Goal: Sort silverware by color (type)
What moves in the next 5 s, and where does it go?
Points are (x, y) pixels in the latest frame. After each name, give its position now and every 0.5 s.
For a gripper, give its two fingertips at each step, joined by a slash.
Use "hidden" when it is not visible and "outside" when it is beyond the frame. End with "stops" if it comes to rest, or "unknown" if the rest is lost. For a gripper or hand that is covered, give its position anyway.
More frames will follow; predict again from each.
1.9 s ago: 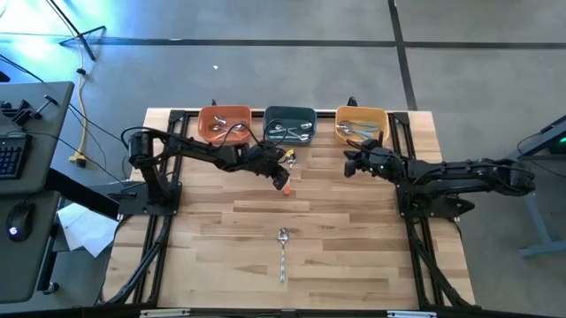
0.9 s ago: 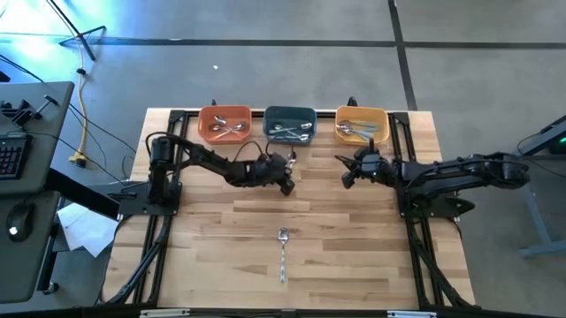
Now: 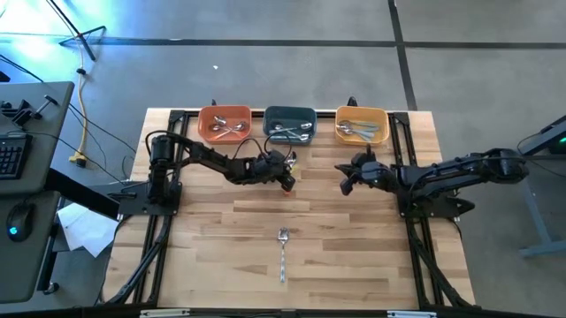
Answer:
orange-handled spoon: (289, 174) (291, 174) (294, 173) (282, 179) (274, 181) hidden hidden (240, 170) (223, 136) (223, 123) (229, 127)
robot's left gripper: (287, 167)/(291, 171) (291, 166)/(295, 170) (290, 172)/(292, 175) (284, 181)/(284, 181) (277, 182)/(277, 182) (270, 190)/(270, 191) (260, 192)/(260, 192) (244, 165)/(244, 165) (226, 122)/(226, 122) (229, 116)/(229, 116) (235, 122)/(235, 122)
robot's right gripper: (338, 167)/(338, 167) (336, 147)/(336, 147) (339, 136)/(339, 136) (338, 143)/(338, 143) (337, 144)/(337, 144) (333, 149)/(333, 149) (330, 160)/(330, 160) (331, 179)/(331, 179) (325, 194)/(325, 194) (317, 196)/(317, 196) (319, 196)/(319, 196)

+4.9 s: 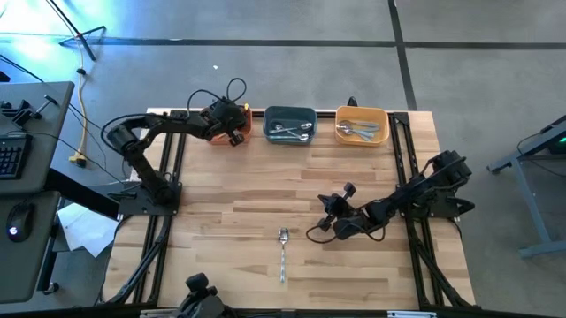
pale green-handled spoon: (283, 254) (283, 254) (283, 254) (283, 254) (283, 254) (283, 254) (286, 254) hidden hidden hidden (307, 223)
robot's left gripper: (235, 120)/(235, 120) (235, 121)/(237, 124) (237, 114)/(239, 117) (251, 149)/(251, 149) (254, 186)/(254, 186) (254, 190)/(254, 190) stops
robot's right gripper: (318, 196)/(318, 196) (319, 196)/(319, 195) (317, 199)/(317, 199) (305, 213)/(305, 213) (286, 236)/(285, 229) (278, 255)/(276, 247) (289, 259)/(289, 259) (289, 251)/(289, 250) (282, 261)/(282, 260) (301, 241)/(301, 241) (318, 229)/(318, 229)

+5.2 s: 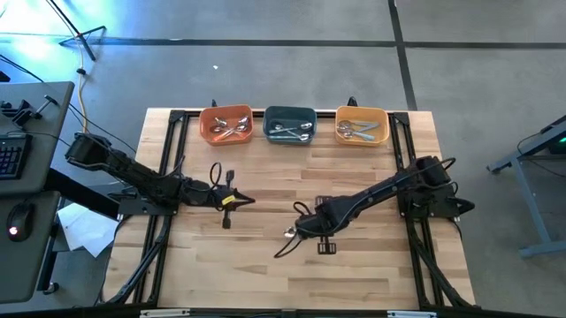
pale green-handled spoon: (307, 223) (307, 223) (307, 223) (307, 223) (307, 223) (307, 223) (307, 223) (307, 223) (305, 221) (301, 214) (295, 204)
robot's left gripper: (256, 201)/(256, 201) (250, 203)/(250, 203) (239, 200)/(239, 200) (235, 191)/(235, 191) (233, 175)/(233, 175) (225, 172)/(225, 172) (224, 172)/(224, 172) (226, 174)/(226, 174) (225, 167)/(225, 167) stops
robot's right gripper: (321, 228)/(321, 228) (298, 237)/(298, 237) (283, 230)/(283, 230) (297, 221)/(297, 220) (303, 223)/(303, 216) (306, 222)/(306, 214) (305, 222)/(305, 207) (311, 229)/(309, 216) (308, 224)/(305, 212) (303, 225)/(301, 217) (297, 213)/(297, 211)

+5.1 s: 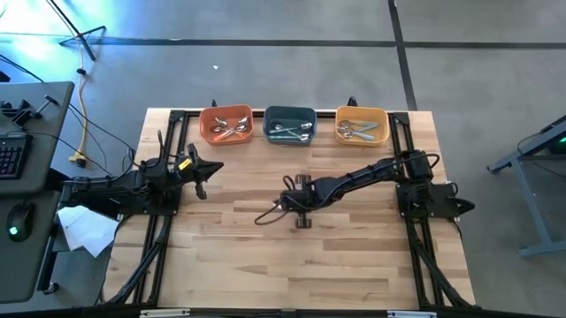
pale green-handled spoon: (294, 202) (285, 177) (289, 162) (294, 161) (295, 163) (296, 172) (294, 179) (286, 159) (281, 125) (289, 120) (291, 122)
robot's right gripper: (296, 207)/(296, 205) (286, 178)/(286, 178) (291, 144)/(291, 144) (293, 160)/(295, 153) (294, 167)/(296, 162) (296, 174)/(296, 173) (299, 186)/(299, 185) (283, 161)/(283, 160) (282, 125)/(283, 124) (285, 121)/(286, 121) (287, 123)/(288, 123)

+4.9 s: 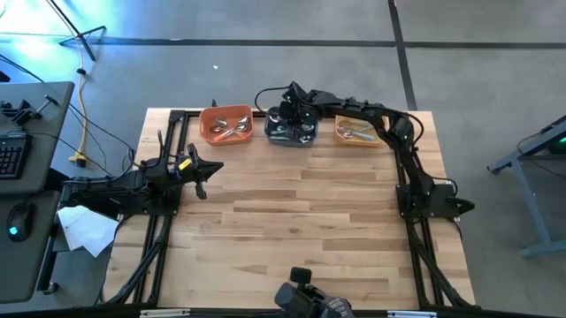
robot's right gripper: (287, 123)/(288, 122) (288, 126)/(288, 124) (292, 121)/(292, 118) (305, 139)/(305, 139) (312, 151)/(312, 151) (310, 140)/(310, 140) (303, 137)/(303, 137) (310, 121)/(310, 121) (307, 121)/(307, 121) (309, 124)/(309, 124) (310, 118)/(310, 118)

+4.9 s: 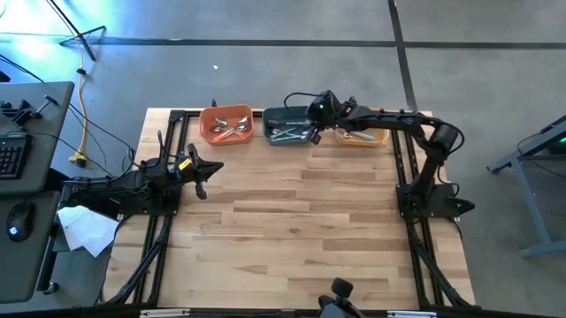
robot's right gripper: (310, 121)/(310, 121) (310, 126)/(310, 126) (311, 149)/(311, 149) (328, 149)/(328, 149) (344, 147)/(344, 147) (347, 150)/(347, 150) (361, 155)/(361, 155) stops

